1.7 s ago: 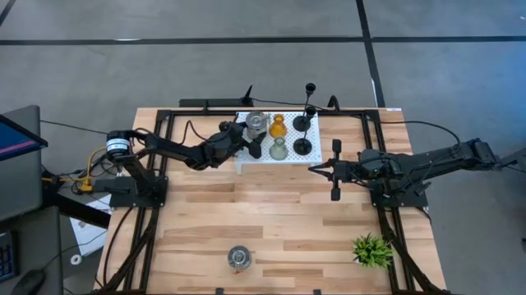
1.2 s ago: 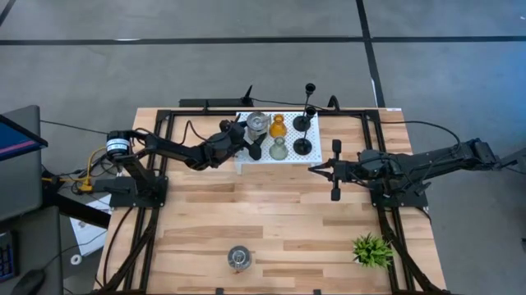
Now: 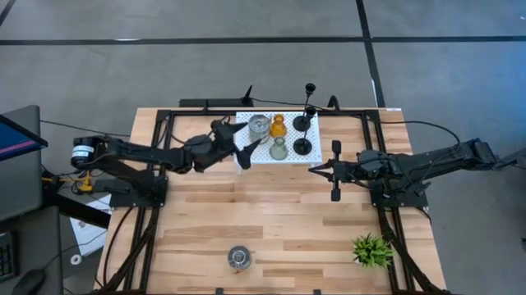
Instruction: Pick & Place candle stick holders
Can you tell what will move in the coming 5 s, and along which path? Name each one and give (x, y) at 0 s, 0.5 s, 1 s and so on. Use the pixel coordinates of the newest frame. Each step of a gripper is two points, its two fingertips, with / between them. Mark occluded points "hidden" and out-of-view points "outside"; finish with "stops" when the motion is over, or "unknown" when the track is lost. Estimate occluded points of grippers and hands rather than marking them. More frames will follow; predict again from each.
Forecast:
left gripper: (248, 123)/(261, 139) (258, 134)/(266, 143) (268, 140)/(269, 142) (267, 134)/(268, 136) (265, 129)/(267, 131) (267, 140)/(268, 141) (260, 174)/(261, 175) (245, 206)/(245, 208) (243, 218)/(243, 222) (239, 229)/(238, 237) (239, 235)/(237, 243)

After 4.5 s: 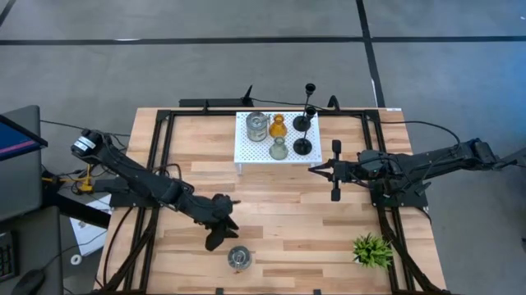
silver candle holder with orange tag: (239, 258) (239, 258) (239, 258) (240, 256) (245, 248) (247, 228) (248, 209) (247, 205) (250, 211) stops
left gripper: (239, 229)/(238, 237) (239, 235)/(237, 243) (239, 241)/(235, 249) (240, 244)/(235, 251) (248, 235)/(242, 244) (249, 217)/(244, 225) (247, 199)/(243, 205) (244, 193)/(240, 202) (243, 203)/(238, 210) (243, 208)/(238, 213) (242, 212)/(238, 217)
right gripper: (308, 169)/(308, 170) (308, 169)/(308, 170) (308, 169)/(308, 170) (308, 169)/(308, 170) (308, 169)/(308, 170) (308, 169)/(308, 170) (308, 169)/(308, 170) (308, 169)/(308, 171) (305, 176)/(305, 178) (290, 199)/(291, 201) (276, 223)/(276, 225)

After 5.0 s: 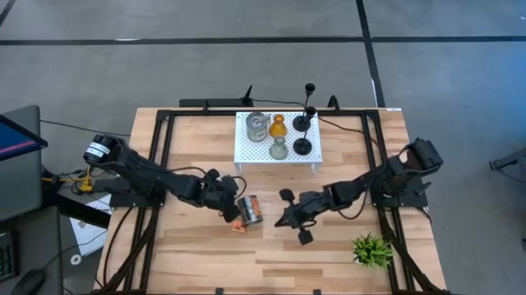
silver candle holder with orange tag: (250, 211) (250, 211) (250, 211) (252, 212) (256, 217) (260, 220) (260, 223) (261, 224) (267, 225) stops
left gripper: (242, 212)/(238, 217) (248, 217)/(245, 223) (248, 217)/(245, 223) (245, 217)/(241, 224) (246, 218)/(243, 225) (252, 219)/(248, 227) (254, 219)/(250, 228) (255, 224)/(254, 229) (254, 225)/(253, 228) stops
right gripper: (275, 225)/(275, 226) (265, 228)/(266, 229) (258, 222)/(259, 224) (260, 230)/(261, 232) (260, 231)/(260, 233) (261, 234)/(261, 236) (257, 234)/(258, 237) (251, 222)/(251, 225) (262, 221)/(262, 223) (275, 225)/(275, 226) (286, 230)/(286, 231)

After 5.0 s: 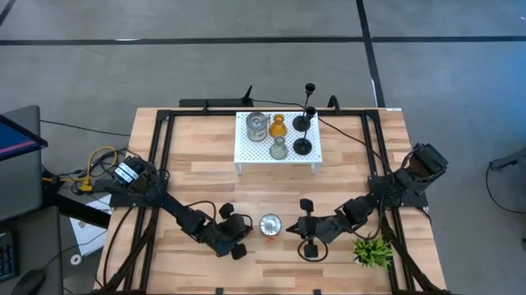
left gripper: (252, 228)/(251, 230) (253, 225)/(252, 228) (253, 226)/(252, 229) (243, 228)/(243, 229) (227, 222)/(227, 223) (218, 217)/(218, 218) (215, 216)/(215, 217) (221, 215)/(221, 216) (231, 216)/(231, 218) (238, 219)/(238, 221) (245, 219)/(243, 222)
right gripper: (286, 229)/(286, 231) (286, 230)/(286, 232) (286, 230)/(286, 232) (288, 233)/(288, 234) (285, 227)/(285, 228) (281, 220)/(281, 221) (279, 216)/(279, 217) (278, 212)/(278, 214) (282, 211)/(282, 213) (294, 207)/(294, 209) (306, 202)/(306, 204)

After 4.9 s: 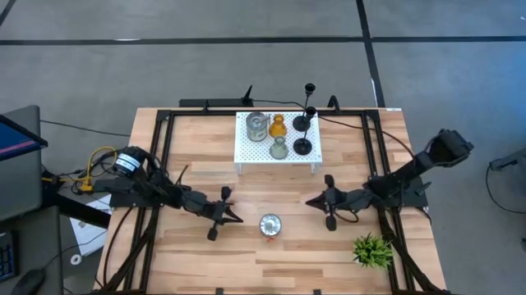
left gripper: (243, 220)/(242, 222) (250, 215)/(247, 224) (256, 210)/(252, 225) (261, 209)/(256, 228) (265, 212)/(261, 234) (269, 215)/(265, 237) (267, 216)/(263, 238) (262, 208)/(259, 228) (261, 201)/(262, 219) (265, 205)/(269, 221) (265, 209)/(270, 222)

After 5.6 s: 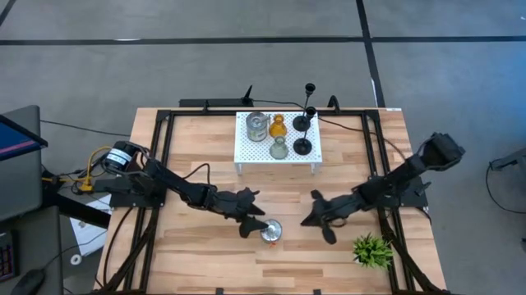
silver candle holder with orange tag: (270, 231) (269, 230) (263, 226) (261, 215) (260, 209) (260, 209) (260, 209) (260, 209) (260, 209) (260, 212) (259, 216)
left gripper: (265, 213)/(269, 226) (265, 214)/(268, 228) (265, 212)/(266, 227) (264, 199)/(263, 216) (257, 189)/(258, 205) (247, 184)/(252, 197) (245, 187)/(252, 199) (247, 192)/(254, 202) (251, 195)/(257, 202) (252, 197)/(257, 204) (252, 200)/(257, 206)
right gripper: (301, 223)/(301, 225) (278, 244)/(279, 246) (265, 237)/(266, 238) (262, 226)/(263, 227) (263, 222)/(264, 224) (274, 220)/(275, 221) (295, 206)/(295, 208) (301, 202)/(301, 204) stops

